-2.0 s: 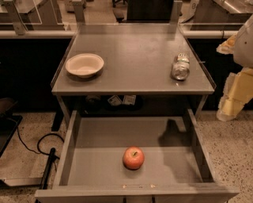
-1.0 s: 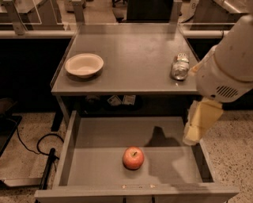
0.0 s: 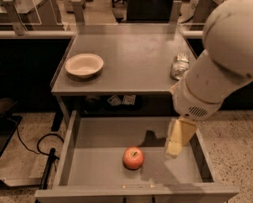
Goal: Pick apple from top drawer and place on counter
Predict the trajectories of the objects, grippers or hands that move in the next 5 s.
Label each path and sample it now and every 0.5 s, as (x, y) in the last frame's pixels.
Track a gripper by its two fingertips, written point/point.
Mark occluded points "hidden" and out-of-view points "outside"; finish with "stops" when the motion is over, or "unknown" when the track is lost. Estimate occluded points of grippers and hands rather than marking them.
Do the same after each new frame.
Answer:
robot gripper: (170, 156)/(171, 90) (156, 161)/(158, 98) (141, 165)/(145, 105) (130, 169)/(135, 112) (125, 172)/(130, 116) (126, 174)/(131, 120) (127, 177)/(133, 124) (129, 180)/(135, 127) (130, 181)/(137, 128) (131, 181)/(138, 129) (132, 182)/(139, 132)

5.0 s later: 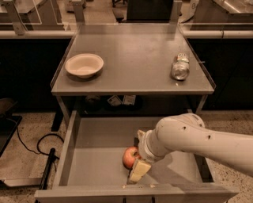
red apple: (134, 158) (134, 157) (134, 156) (134, 156) (133, 155) (133, 144) (137, 127) (141, 105) (144, 83) (139, 74) (133, 65)
robot gripper: (132, 182)/(139, 132) (133, 179)/(139, 136) (132, 169)/(136, 144) (132, 169)/(136, 144) (132, 169)/(136, 143) (132, 158)/(137, 131) (135, 141)/(140, 115) (138, 119)/(144, 93) (141, 96)/(147, 72) (137, 86)/(142, 65) (132, 75)/(136, 57)

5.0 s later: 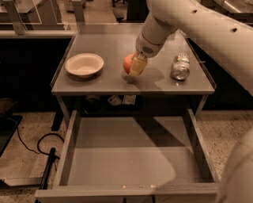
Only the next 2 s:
red apple: (133, 65) (129, 66) stops
robot gripper: (132, 75)/(136, 57) (128, 77)/(132, 58) stops

